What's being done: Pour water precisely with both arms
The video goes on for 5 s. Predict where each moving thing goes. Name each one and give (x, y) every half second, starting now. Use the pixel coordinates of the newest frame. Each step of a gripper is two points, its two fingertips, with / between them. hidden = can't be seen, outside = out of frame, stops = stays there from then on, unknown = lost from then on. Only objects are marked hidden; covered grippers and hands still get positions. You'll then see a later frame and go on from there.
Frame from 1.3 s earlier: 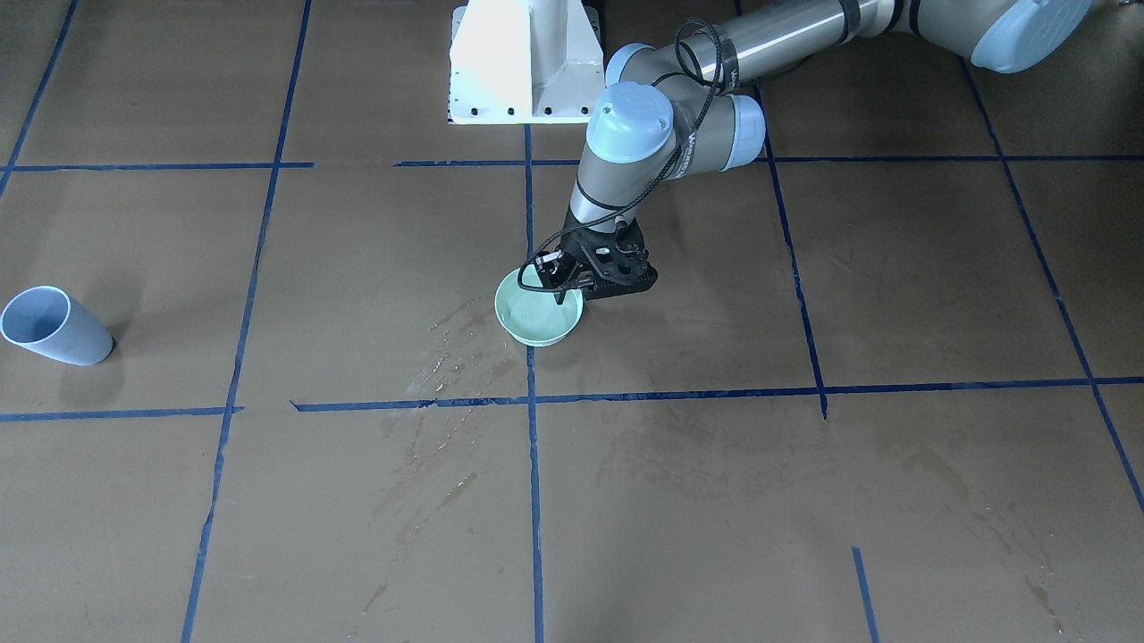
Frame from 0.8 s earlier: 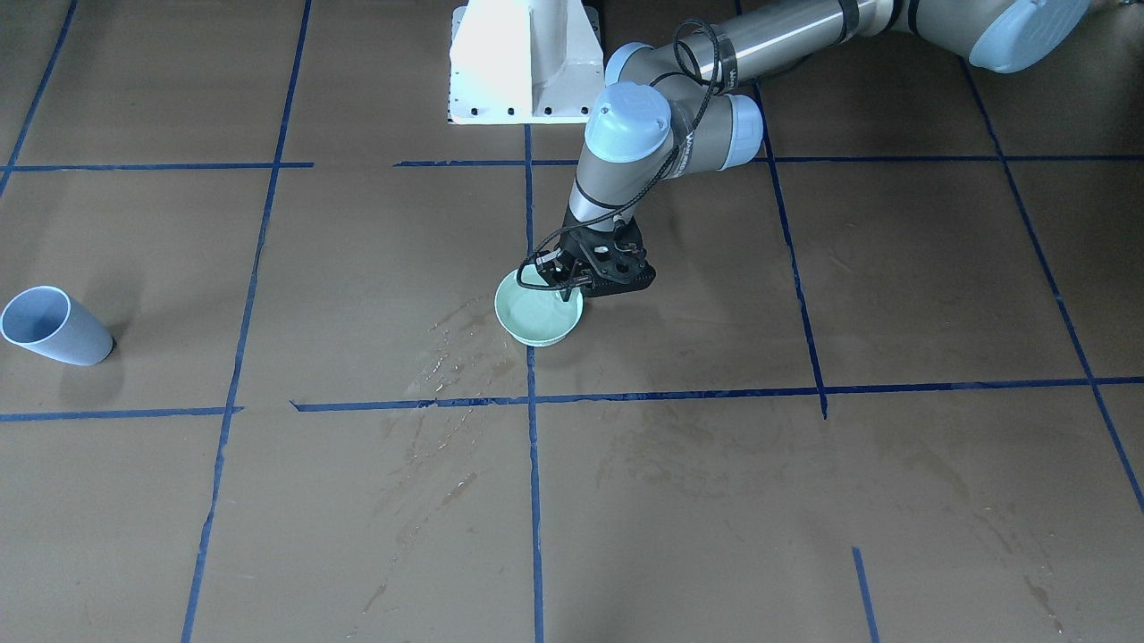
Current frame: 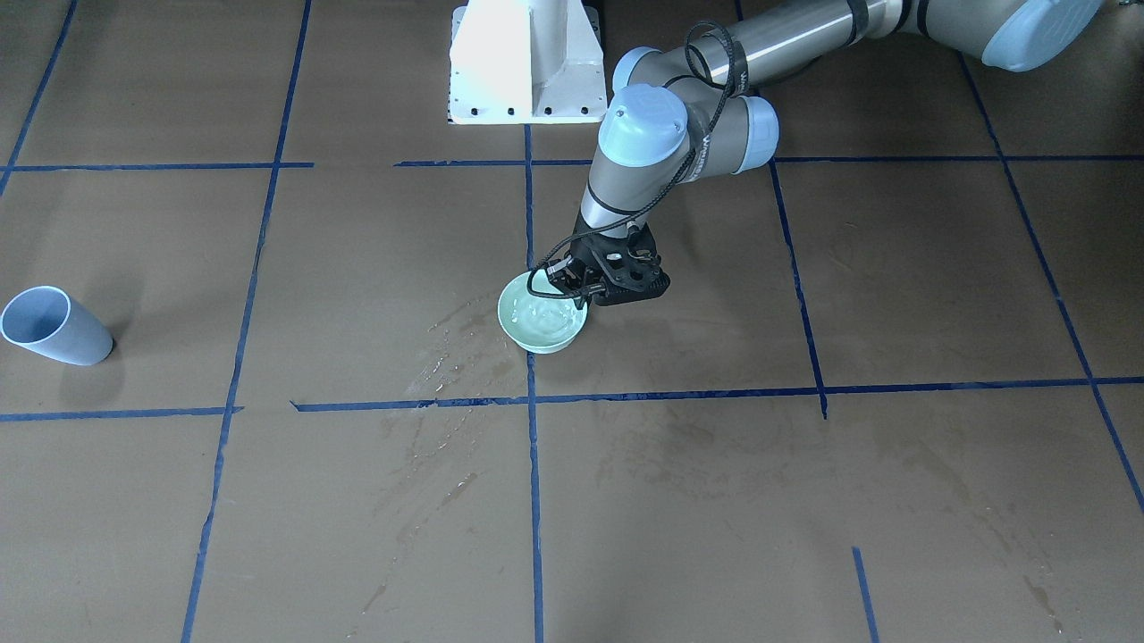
pale green bowl: (542, 313) (648, 304) (755, 296) (861, 288) (912, 280) (947, 277) (945, 282) stops
robot's left gripper: (579, 306)/(577, 306) (637, 307)/(635, 307) (755, 308)/(754, 308) (898, 291)/(896, 291) (974, 273)/(972, 272) (979, 280)/(977, 280) (978, 285)/(976, 285) (981, 288)/(970, 286) (990, 293)/(960, 288) (1062, 295)/(1002, 283) outside/(1142, 250)

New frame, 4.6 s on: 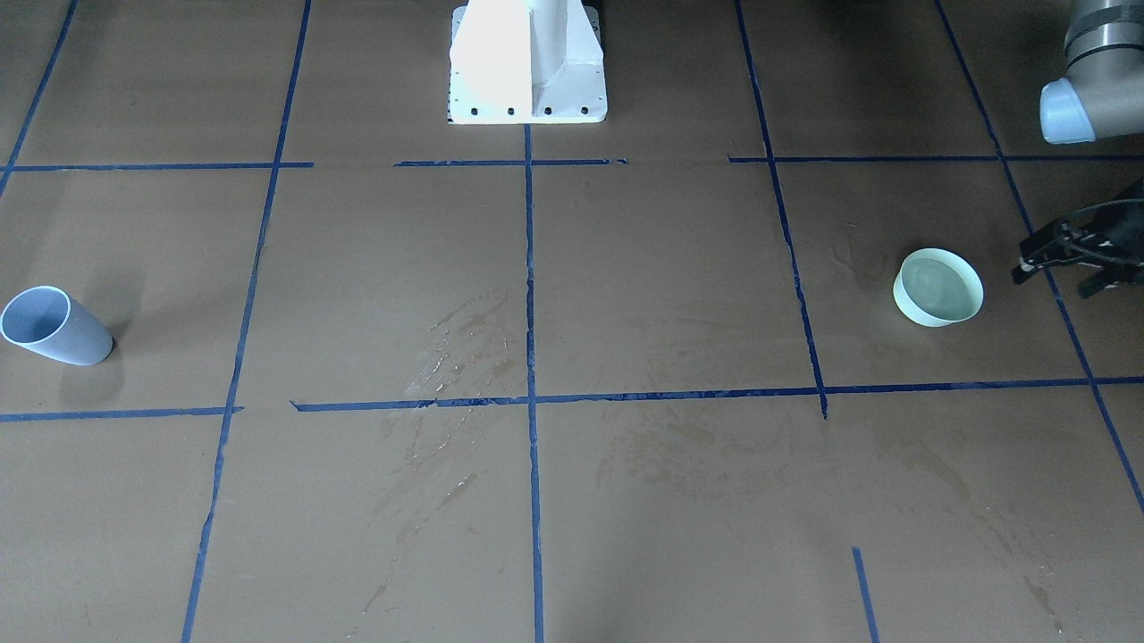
robot's left gripper: (1075, 293)/(1014, 281) outside outside outside outside outside outside outside outside outside outside

